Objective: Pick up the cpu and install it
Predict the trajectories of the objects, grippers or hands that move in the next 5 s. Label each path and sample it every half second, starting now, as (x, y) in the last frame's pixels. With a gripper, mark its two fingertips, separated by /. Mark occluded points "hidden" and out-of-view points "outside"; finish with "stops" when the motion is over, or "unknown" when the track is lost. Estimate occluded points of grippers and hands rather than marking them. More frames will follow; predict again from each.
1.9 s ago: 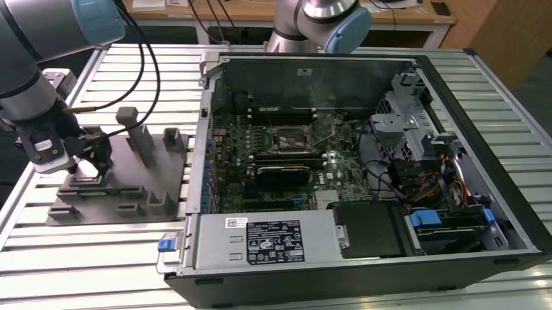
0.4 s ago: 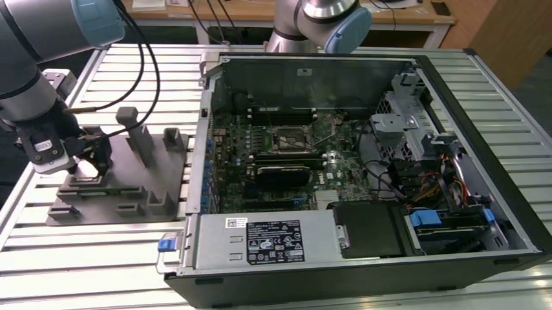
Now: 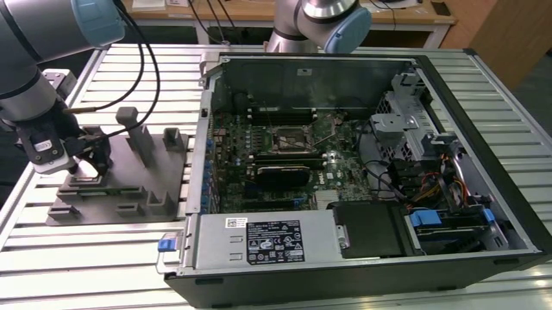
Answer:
silver square CPU: (87, 171) (87, 171) (87, 171) (87, 171) (87, 171) (87, 171) (87, 171) (86, 169) (83, 167) (81, 163) (78, 159)
gripper: (105, 170)/(77, 170) (103, 170)/(79, 170) (103, 170)/(79, 170) (105, 170)/(77, 170) (104, 170)/(77, 169) (103, 170)/(78, 169) (103, 170)/(79, 170) (102, 169)/(78, 168) (100, 167)/(77, 167) (98, 164)/(74, 164) (96, 161)/(72, 161)

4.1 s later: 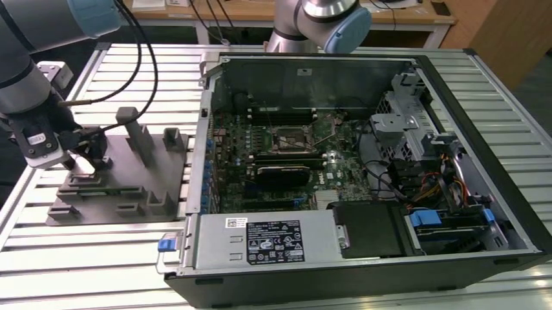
silver square CPU: (83, 166) (80, 162) (77, 159) (74, 155) (71, 151) (68, 147) (66, 143) (62, 138) (58, 134) (55, 129) (51, 124)
gripper: (100, 167)/(76, 166) (98, 164)/(74, 163) (96, 161)/(71, 160) (92, 155)/(67, 155) (88, 150)/(63, 150) (87, 147)/(61, 146) (85, 143)/(58, 142) (82, 138)/(55, 138) (79, 133)/(52, 133) (76, 128)/(48, 128) (72, 123)/(44, 123)

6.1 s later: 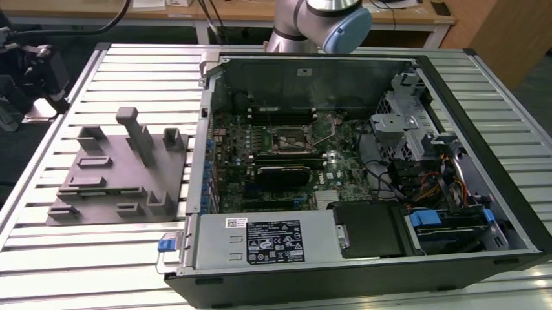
silver square CPU: (41, 110) (35, 103) (30, 96) (24, 89) (19, 82) (13, 73) (8, 66) (5, 62) (12, 60) (25, 61) (37, 61)
gripper: (64, 110)/(34, 110) (59, 103)/(29, 103) (54, 96)/(24, 96) (50, 88)/(18, 89) (45, 81)/(12, 82) (39, 72)/(6, 73) (34, 64)/outside (31, 60)/outside (35, 59)/(1, 60) (48, 60)/(14, 61) (61, 60)/(27, 61)

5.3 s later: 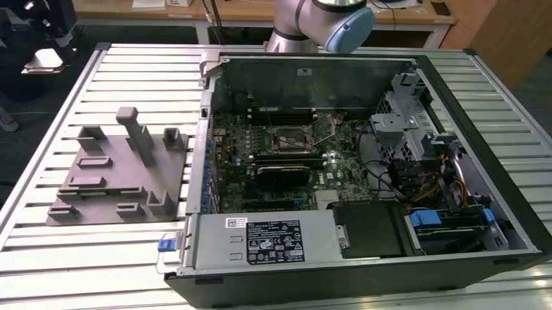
silver square CPU: (45, 61) (60, 61) (76, 61) (92, 61) (108, 61) (125, 61) (142, 62) (158, 63) (172, 65) (186, 67) (196, 71)
gripper: (70, 61)/(36, 61) (85, 61)/(51, 61) (100, 61)/(66, 61) (115, 62)/(81, 61) (130, 62)/(96, 61) (147, 62)/(112, 61) (163, 63)/(129, 62) (178, 63)/(144, 62) (193, 64)/(159, 63) (206, 68)/(173, 66) (217, 74)/(184, 72)

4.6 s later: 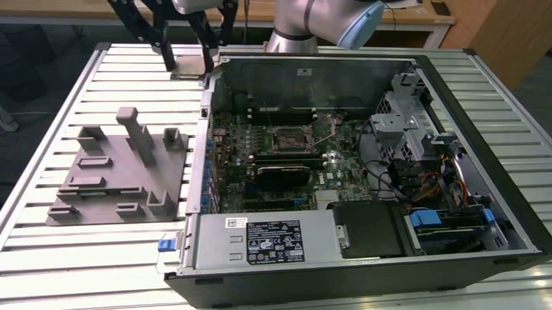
silver square CPU: (189, 67) (198, 71) (207, 76) (216, 80) (228, 85) (240, 90) (250, 95) (260, 99) (269, 102) (277, 105) (285, 108)
gripper: (208, 69)/(175, 68) (219, 75)/(186, 73) (226, 79)/(194, 77) (234, 82)/(203, 81) (245, 87)/(214, 86) (257, 92)/(227, 91) (266, 96)/(237, 95) (274, 101)/(246, 100) (284, 104)/(256, 103) (294, 107)/(266, 106) (299, 109)/(272, 108)

